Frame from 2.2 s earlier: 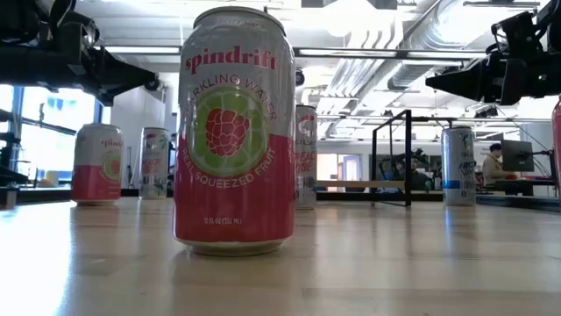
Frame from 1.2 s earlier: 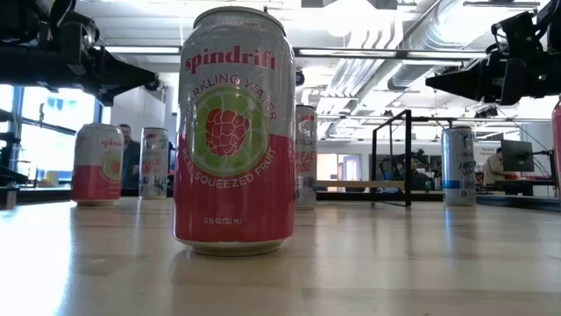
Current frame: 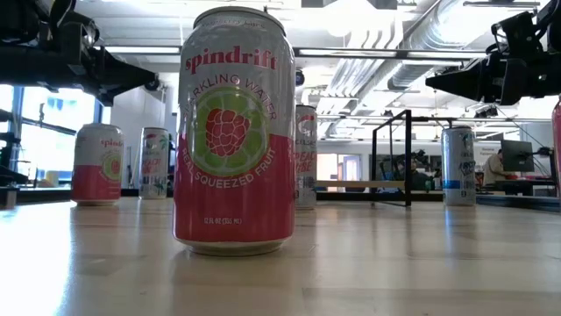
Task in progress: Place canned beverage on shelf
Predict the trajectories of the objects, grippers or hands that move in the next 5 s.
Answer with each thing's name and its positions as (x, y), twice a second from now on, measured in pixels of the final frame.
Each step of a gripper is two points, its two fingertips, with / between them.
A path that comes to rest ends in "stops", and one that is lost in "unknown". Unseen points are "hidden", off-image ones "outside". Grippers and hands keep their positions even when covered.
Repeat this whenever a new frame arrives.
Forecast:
robot's left gripper: (156, 77)/(156, 77) (156, 77)/(156, 77) (156, 75)/(156, 75) (156, 72)/(156, 71) (156, 72)/(156, 71) (156, 72)/(156, 72) (156, 89)/(156, 89) stops
robot's right gripper: (425, 85)/(425, 85) (424, 88)/(424, 88) (426, 75)/(426, 75) (434, 35)/(434, 35) (408, 42)/(408, 42) (368, 48)/(368, 50) (313, 79)/(312, 85) (302, 99)/(291, 103) (303, 101)/(291, 106) (304, 111)/(290, 116) (308, 119)/(296, 124)

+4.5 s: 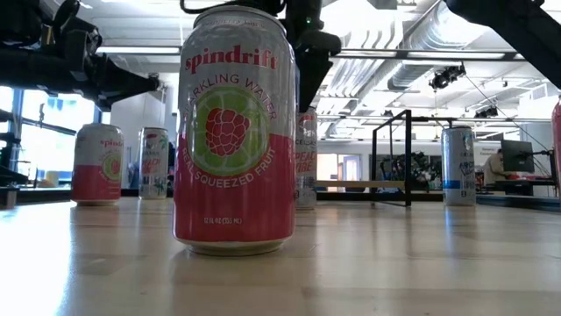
slim white Celsius peach can: (297, 157) (301, 147) (305, 137) (315, 129) (345, 128) (347, 136) (349, 144) stops
robot's right gripper: (304, 111)/(290, 116) (308, 119)/(296, 124) (312, 130)/(305, 134) (316, 89)/(318, 96) (345, 110)/(350, 112) (346, 124)/(350, 126) (346, 125)/(354, 126) (347, 125)/(356, 125) (347, 99)/(357, 100) (341, 87)/(342, 86) (317, 126)/(317, 126)

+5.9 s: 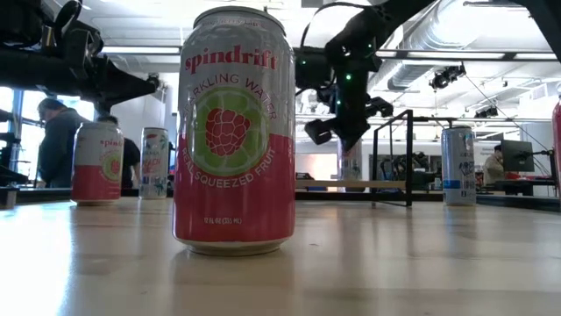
robot's left gripper: (156, 89)/(156, 89) (156, 89)/(156, 89) (156, 89)/(156, 89) (154, 84)/(154, 84) (158, 70)/(158, 70) (126, 84)/(126, 84) (89, 88)/(100, 86) (94, 106)/(111, 106) (91, 125)/(112, 125) stops
robot's right gripper: (347, 148)/(347, 148) (327, 141)/(327, 141) (342, 146)/(342, 146) (335, 134)/(335, 134) (310, 109)/(310, 109) (332, 109)/(332, 109) (335, 113)/(335, 113) (335, 108)/(335, 108) stops

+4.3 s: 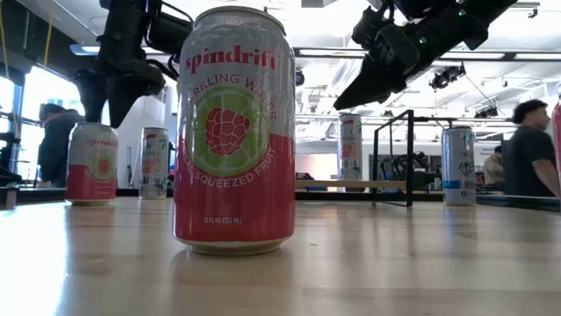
pink and white Spindrift can: (92, 164) (92, 164) (92, 164) (90, 164) (100, 162) (126, 159) hidden hidden hidden hidden hidden
robot's left gripper: (92, 126)/(114, 127) (95, 128)/(115, 129) (91, 126)/(111, 128) (80, 138)/(102, 140) (105, 133)/(122, 132) (117, 127)/(133, 121) (178, 112)/(189, 104) (235, 135)/(241, 130) (247, 140)/(252, 137) (248, 140)/(253, 137) (251, 141)/(258, 137)

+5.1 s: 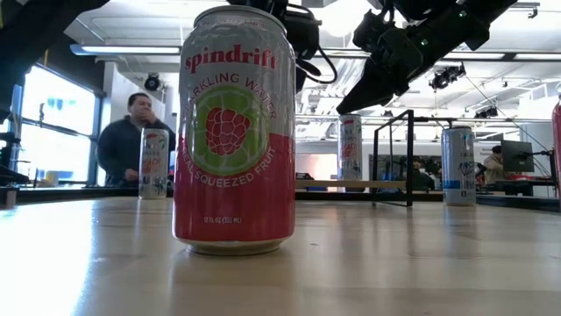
robot's left gripper: (251, 141)/(258, 136) (251, 140)/(260, 135) (265, 110)/(276, 107) (285, 85)/(298, 79) (283, 81)/(295, 74) (235, 86)/(243, 73) (211, 117)/(215, 104) (213, 127)/(222, 117) (213, 141)/(224, 133) (222, 153)/(232, 144) (225, 149)/(234, 140)
robot's right gripper: (339, 111)/(339, 111) (339, 110)/(339, 110) (339, 111)/(339, 111) (340, 109)/(340, 109) (343, 112)/(343, 112) (327, 117)/(327, 117) (302, 113)/(305, 117) (297, 105)/(303, 113) (279, 112)/(282, 122) (267, 126)/(268, 133) (259, 131)/(258, 138)

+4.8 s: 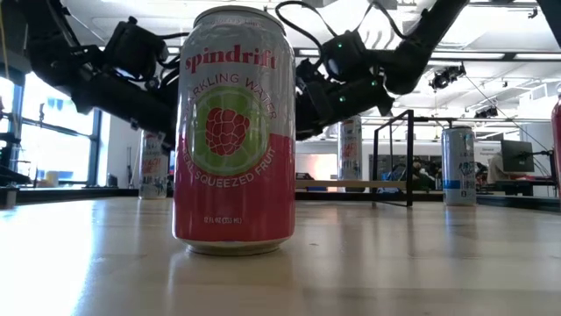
pink and white Spindrift can: hidden hidden hidden hidden hidden (285, 108) (305, 124) (303, 143) (307, 151) stops
robot's left gripper: (222, 153)/(232, 145) (226, 149)/(235, 139) (235, 149)/(246, 141) (237, 135)/(246, 125) (233, 108)/(241, 96) stops
robot's right gripper: (262, 130)/(262, 137) (255, 131)/(255, 139) (254, 133)/(254, 141) (254, 123)/(254, 134) (262, 84)/(260, 96) (279, 74)/(277, 82) (298, 96)/(295, 100) (295, 115)/(294, 119) (297, 125)/(297, 127) (295, 129)/(297, 131) (294, 129)/(298, 131)

